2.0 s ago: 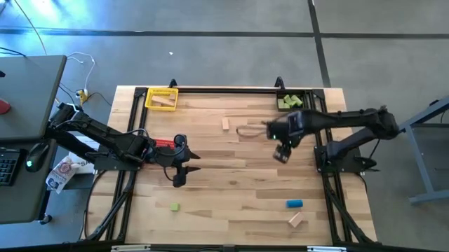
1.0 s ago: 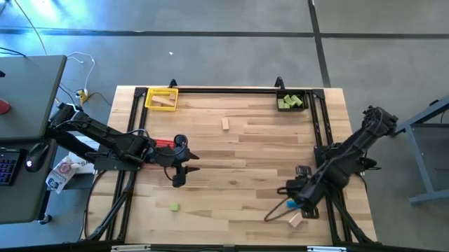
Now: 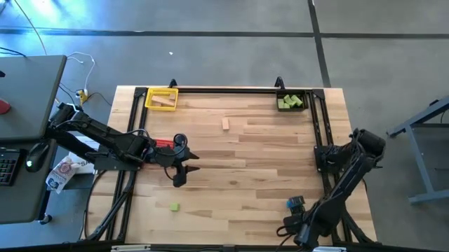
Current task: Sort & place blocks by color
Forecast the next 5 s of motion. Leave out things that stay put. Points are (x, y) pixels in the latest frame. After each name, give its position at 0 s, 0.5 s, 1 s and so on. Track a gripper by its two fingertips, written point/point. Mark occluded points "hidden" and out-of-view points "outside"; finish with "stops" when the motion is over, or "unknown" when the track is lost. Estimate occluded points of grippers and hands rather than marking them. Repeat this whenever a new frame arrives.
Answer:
natural wooden block: hidden hidden hidden hidden (232, 182) (220, 166) (208, 159) (205, 158) (199, 148) (192, 134) hidden
robot's left gripper: (199, 159)/(200, 168) (199, 159)/(200, 168) (199, 159)/(200, 168) (199, 159)/(199, 168) (203, 159)/(203, 168) (205, 159)/(205, 168) (208, 157)/(208, 167) (210, 156)/(209, 165) (208, 155)/(208, 161) (191, 123)/(193, 127) (178, 103)/(181, 106)
robot's right gripper: (296, 230)/(293, 219) (297, 229)/(293, 218) (291, 226)/(290, 220) (255, 206)/(256, 201) (229, 185)/(230, 180) (213, 167)/(215, 162) (206, 162)/(208, 156) (203, 159)/(204, 154) (204, 161)/(205, 152) (212, 161)/(215, 151) (221, 174)/(224, 165)

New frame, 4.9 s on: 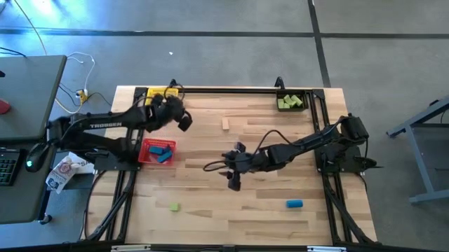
blue cylinder block: (295, 204) (295, 204) (295, 204) hidden hidden hidden hidden hidden (266, 195) (243, 181) (233, 172)
robot's left gripper: (180, 105)/(183, 108) (170, 98)/(173, 100) (165, 97)/(169, 99) (165, 96)/(172, 99) (171, 99)/(178, 103) (186, 113)/(192, 118) (195, 129)/(199, 136) (200, 143)/(204, 150) (212, 152)/(213, 161) (219, 166)/(218, 176) (226, 165)/(225, 176)
robot's right gripper: (219, 172)/(221, 162) (224, 183)/(227, 173) (238, 189)/(240, 179) (253, 184)/(257, 175) (281, 195)/(283, 185) (293, 206)/(293, 195) (295, 208)/(296, 198) (293, 206)/(294, 202) (266, 200)/(267, 196) (238, 185)/(240, 181) (229, 177)/(230, 171)

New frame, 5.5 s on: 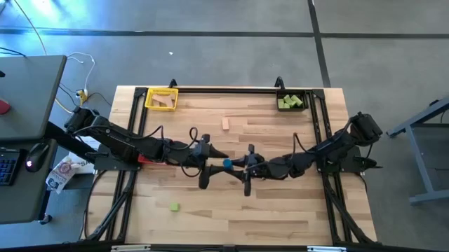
blue cylinder block: (227, 164) (226, 162) (225, 162) (218, 161) hidden hidden hidden hidden hidden hidden (152, 157)
robot's left gripper: (229, 158)/(229, 168) (230, 154)/(230, 163) (228, 159)/(229, 165) (208, 153)/(209, 157) (182, 146)/(184, 151) (163, 147)/(165, 151) (157, 150)/(159, 156) (152, 153)/(156, 162) (160, 148)/(165, 158) (166, 175)/(169, 186) (170, 194)/(169, 206)

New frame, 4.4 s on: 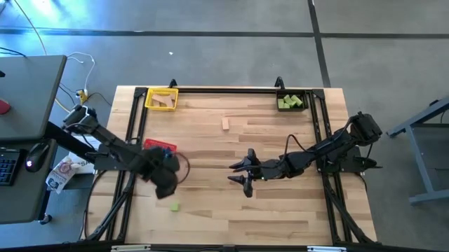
green block: (175, 207) (175, 207) (175, 207) hidden hidden hidden hidden hidden (250, 175) stops
robot's left gripper: (166, 167)/(169, 178) (170, 192)/(169, 204) (172, 196)/(171, 208) (174, 200)/(173, 211) (175, 200)/(174, 210) (185, 199)/(184, 204) (210, 196)/(209, 201) (231, 186)/(230, 191) (249, 176)/(248, 181) (253, 175)/(252, 179) (254, 174)/(253, 178)
robot's right gripper: (227, 177)/(229, 168) (228, 177)/(229, 168) (228, 177)/(229, 168) (228, 178)/(229, 169) (229, 181)/(230, 172) (230, 182)/(231, 173) (235, 194)/(234, 184) (241, 192)/(241, 182) (249, 189)/(252, 179) (251, 182)/(255, 174) (247, 178)/(252, 169)

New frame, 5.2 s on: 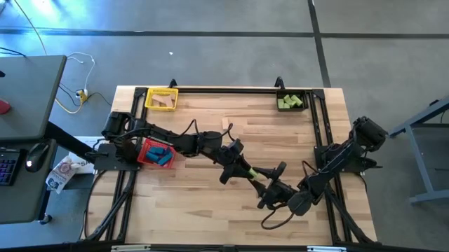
green block: (253, 172) (255, 172) (255, 170) (257, 150) (258, 128) (257, 108) (255, 101) hidden hidden hidden hidden
robot's left gripper: (254, 172)/(253, 176) (254, 171)/(253, 175) (255, 167)/(254, 173) (252, 155)/(251, 162) (247, 137)/(248, 145) (235, 127)/(238, 136) (229, 125)/(232, 133) (227, 118)/(229, 127) (228, 119)/(230, 128) (228, 119)/(230, 128) (218, 115)/(220, 124)
robot's right gripper: (248, 178)/(252, 169) (249, 174)/(251, 169) (249, 170)/(252, 165) (251, 154)/(255, 150) (254, 126)/(259, 123) (252, 107)/(256, 104) (257, 98)/(260, 95) (275, 90)/(279, 88) (284, 95)/(289, 94) (282, 98)/(288, 97) (280, 97)/(288, 96)

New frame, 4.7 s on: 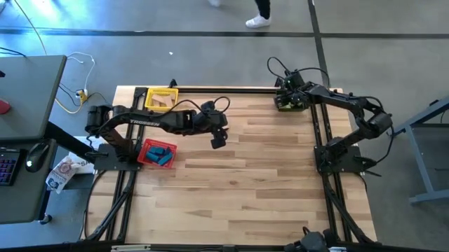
robot's left gripper: (226, 119)/(228, 128) (211, 113)/(214, 123) (200, 116)/(204, 125) (194, 138)/(198, 146) (185, 149)/(190, 156) (180, 149)/(185, 155) (183, 145)/(188, 152) (205, 131)/(209, 139) (201, 116)/(206, 124) (188, 115)/(193, 123) (187, 117)/(192, 125)
robot's right gripper: (282, 99)/(289, 97) (274, 98)/(281, 96) (249, 103)/(255, 99) (245, 106)/(251, 101) (246, 106)/(251, 102) (246, 107)/(252, 102) (246, 107)/(252, 103) (245, 110)/(250, 106) (237, 104)/(242, 98) (228, 103)/(235, 99) (223, 117)/(231, 114)

